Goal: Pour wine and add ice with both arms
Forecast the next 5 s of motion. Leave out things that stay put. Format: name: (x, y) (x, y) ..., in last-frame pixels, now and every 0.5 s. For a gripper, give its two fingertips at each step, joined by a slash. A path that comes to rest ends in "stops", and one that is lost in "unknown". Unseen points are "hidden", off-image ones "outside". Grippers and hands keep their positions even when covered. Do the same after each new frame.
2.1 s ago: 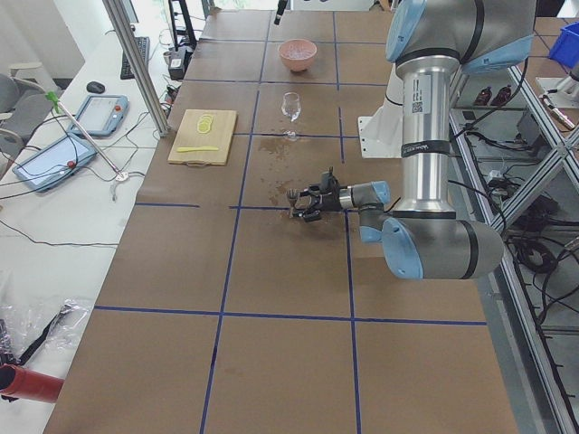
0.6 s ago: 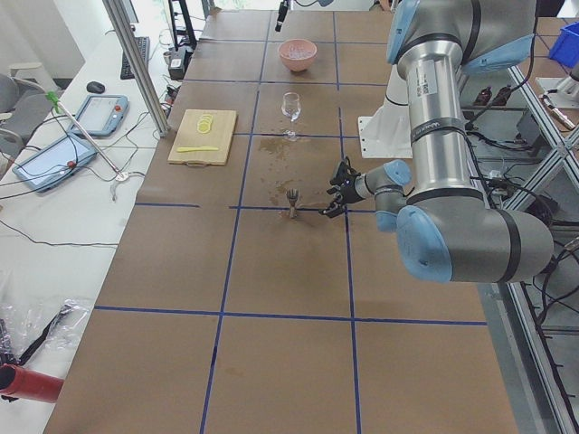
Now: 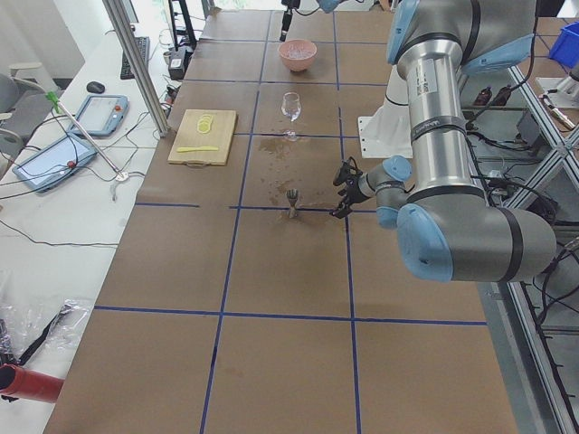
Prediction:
robot's left gripper: (332, 213)/(340, 195) (346, 198)/(354, 180) (347, 192)/(355, 174) (337, 190)/(347, 173) (327, 191)/(339, 174) (321, 187)/(334, 171) (319, 185)/(333, 168) (315, 183)/(329, 167) (304, 176)/(319, 161) (267, 166)/(286, 156) (223, 185)/(247, 172)
robot's right gripper: (283, 44)/(283, 44) (287, 55)/(286, 55) (288, 65)/(288, 65) (290, 77)/(289, 77) (292, 89)/(291, 88) (289, 94)/(289, 94) (290, 94)/(289, 94) (290, 94)/(289, 92) (293, 85)/(291, 81) (288, 68)/(288, 63) (281, 55)/(280, 48)

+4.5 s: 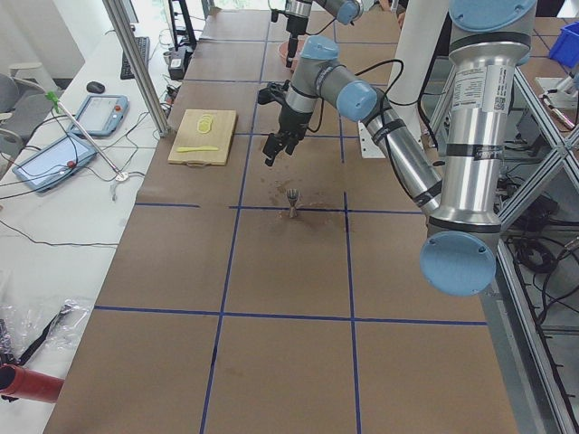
robot's left gripper: (268, 166)/(287, 155) (224, 185)/(247, 171) (204, 221)/(227, 202) (207, 258)/(225, 231) (228, 284)/(242, 254) (239, 313)/(250, 281) (243, 323)/(250, 290) (239, 323)/(245, 290) stops
robot's right gripper: (289, 69)/(289, 63) (281, 55)/(281, 49) (276, 44)/(274, 35) (269, 27)/(266, 18) (270, 13)/(267, 5) (277, 11)/(274, 4) (284, 10)/(283, 4) (286, 8)/(285, 2) stops

